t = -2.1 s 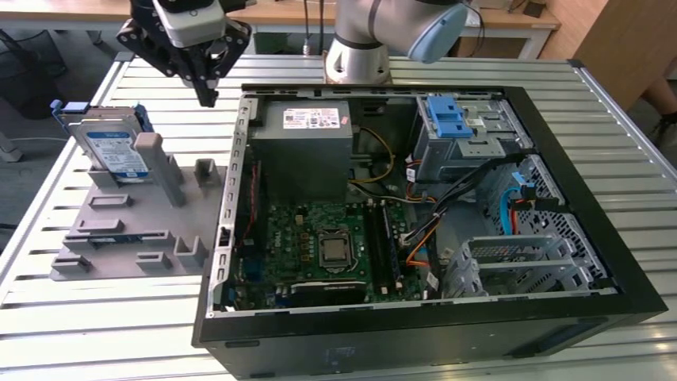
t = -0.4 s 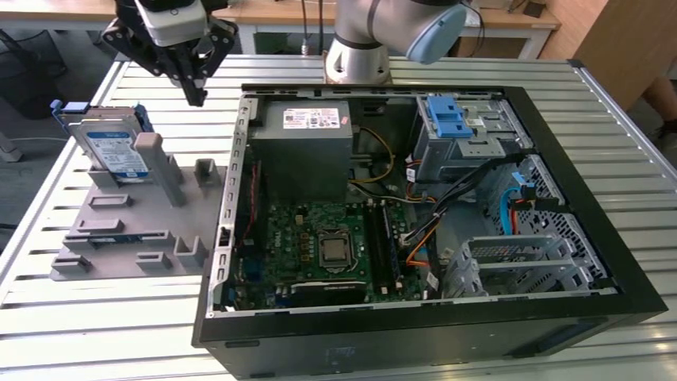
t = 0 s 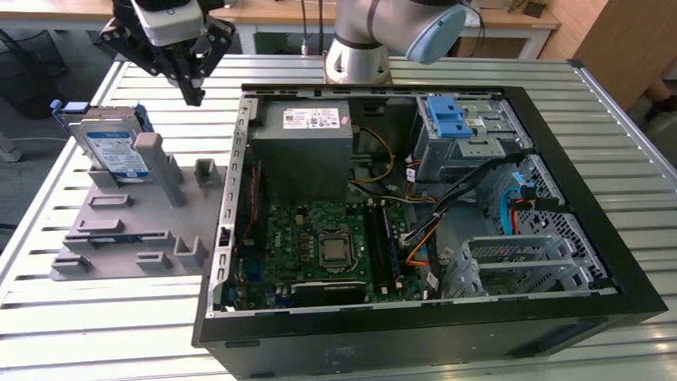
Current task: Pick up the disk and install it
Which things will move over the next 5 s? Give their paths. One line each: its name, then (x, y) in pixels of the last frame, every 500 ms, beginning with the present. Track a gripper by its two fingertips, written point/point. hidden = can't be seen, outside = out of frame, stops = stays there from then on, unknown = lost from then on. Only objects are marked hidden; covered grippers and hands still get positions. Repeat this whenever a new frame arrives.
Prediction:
gripper: (198, 105)/(198, 105) (196, 104)/(195, 104) (193, 103)/(193, 103) (190, 101)/(189, 101) (186, 102)/(185, 102) (180, 102)/(180, 102) (172, 99)/(171, 99) (161, 96)/(161, 96) (145, 97)/(145, 97) (127, 98)/(127, 98) (111, 98)/(111, 98)

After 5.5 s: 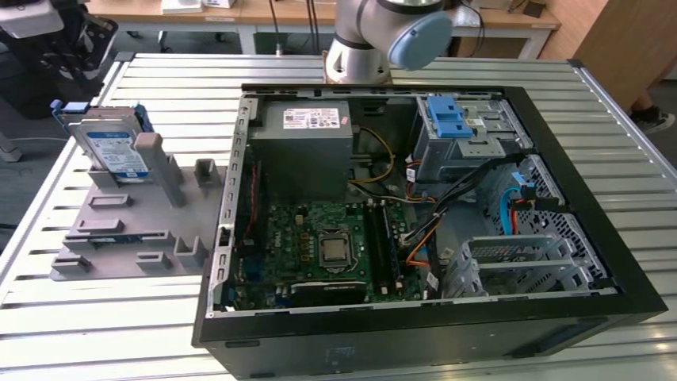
gripper: (98, 97)/(97, 97) (87, 97)/(86, 97) (82, 97)/(82, 97) (77, 96)/(77, 96) (73, 96)/(72, 96) stops

